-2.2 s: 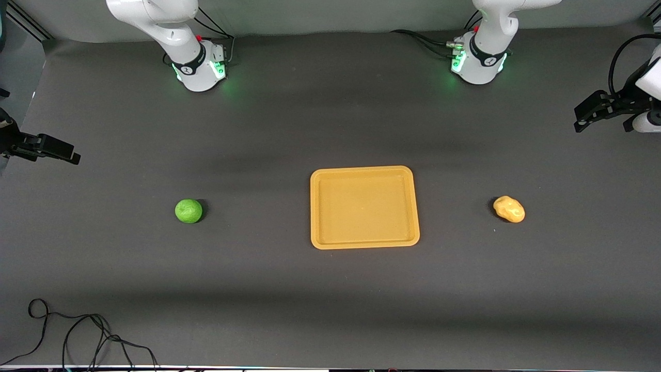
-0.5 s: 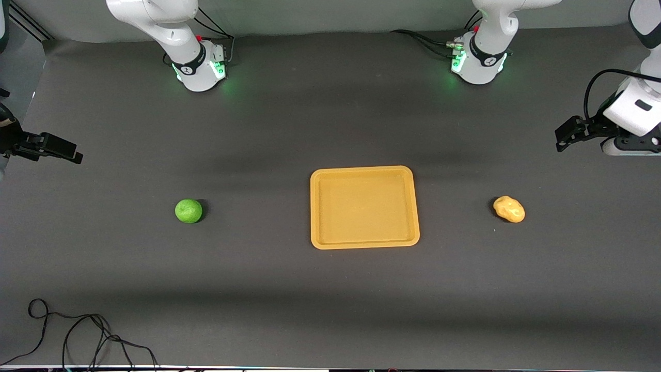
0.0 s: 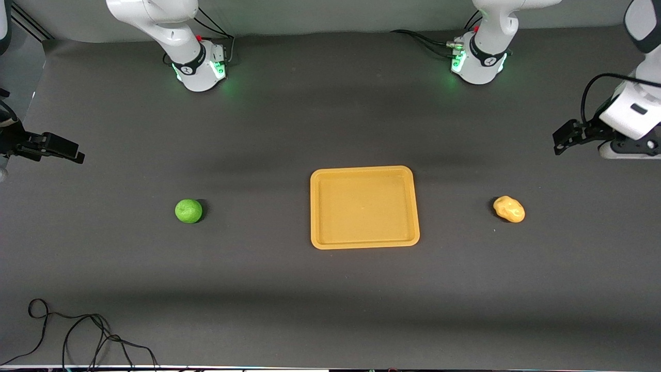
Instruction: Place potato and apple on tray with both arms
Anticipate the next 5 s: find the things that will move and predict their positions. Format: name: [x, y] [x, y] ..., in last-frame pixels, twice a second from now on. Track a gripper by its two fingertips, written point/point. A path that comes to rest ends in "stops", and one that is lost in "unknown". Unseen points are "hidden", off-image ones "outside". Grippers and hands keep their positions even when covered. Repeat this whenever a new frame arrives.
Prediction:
yellow potato: [509, 209] [509, 209] [509, 209] [513, 209] [515, 209] [496, 204] [472, 197] [447, 191] [419, 192] [391, 195] [372, 197]
robot's left gripper: [558, 152]/[598, 152] [529, 183]/[564, 183] [505, 203]/[535, 204] [500, 208]/[528, 210] [503, 208]/[528, 210] [504, 209]/[522, 211] [496, 210]/[514, 212] [441, 198]/[459, 197] [399, 193]/[418, 188] [377, 204]/[394, 198] [363, 204]/[379, 199]

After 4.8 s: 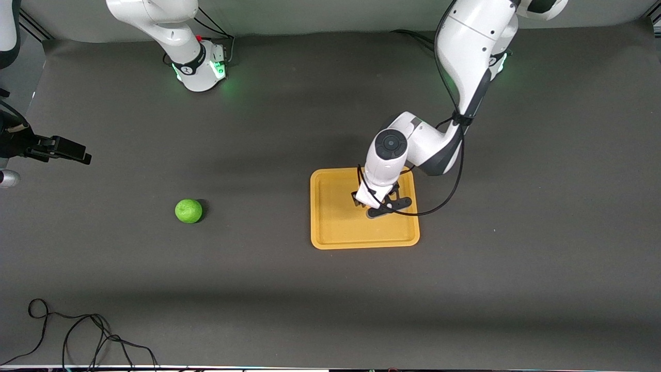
robot's left gripper: [363, 205]/[379, 199] [366, 207]/[382, 202] [367, 208]/[385, 203] [375, 210]/[402, 203] [410, 181]/[440, 177] [414, 177]/[445, 173] [421, 176]/[452, 172] [466, 164]/[500, 162] [510, 157]/[548, 158] [559, 132]/[599, 135] [584, 121]/[625, 124]
robot's right gripper: [50, 158]/[88, 160] [50, 158]/[88, 160] [50, 158]/[88, 160] [50, 158]/[88, 160] [48, 158]/[86, 160] [49, 160]/[87, 163] [71, 188]/[106, 190] [133, 204]/[164, 204] [158, 210]/[185, 210] [169, 211]/[194, 212] [176, 211]/[196, 211]

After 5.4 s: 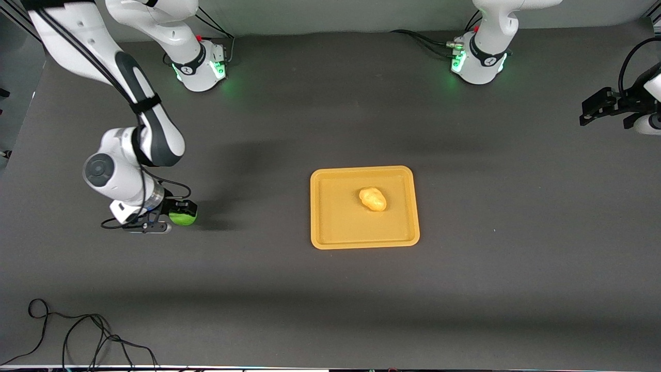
green apple: [183, 213] [232, 202] [282, 192] [326, 184] [328, 190] [331, 196] stops
robot's right gripper: [172, 213]/[193, 213] [180, 198]/[205, 199] [269, 171]/[295, 175] [312, 181]/[335, 187] [320, 191]/[341, 196] [319, 194]/[340, 199] [319, 194]/[340, 200] [319, 195]/[345, 202] [305, 178]/[337, 188] [196, 150]/[236, 156] [74, 146]/[114, 147]

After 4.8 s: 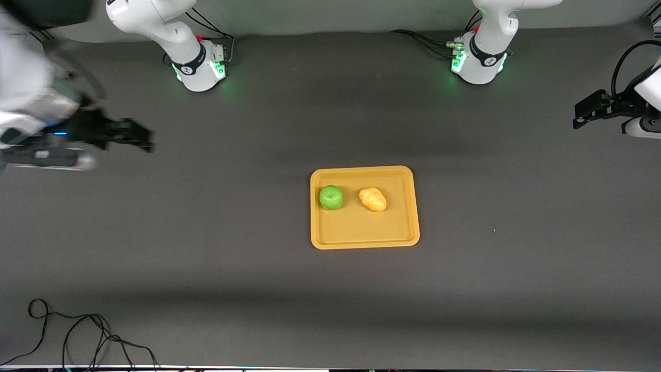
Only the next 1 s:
robot's right gripper: [109, 146]/[150, 148] [39, 148]/[77, 151] [40, 146]/[79, 147]

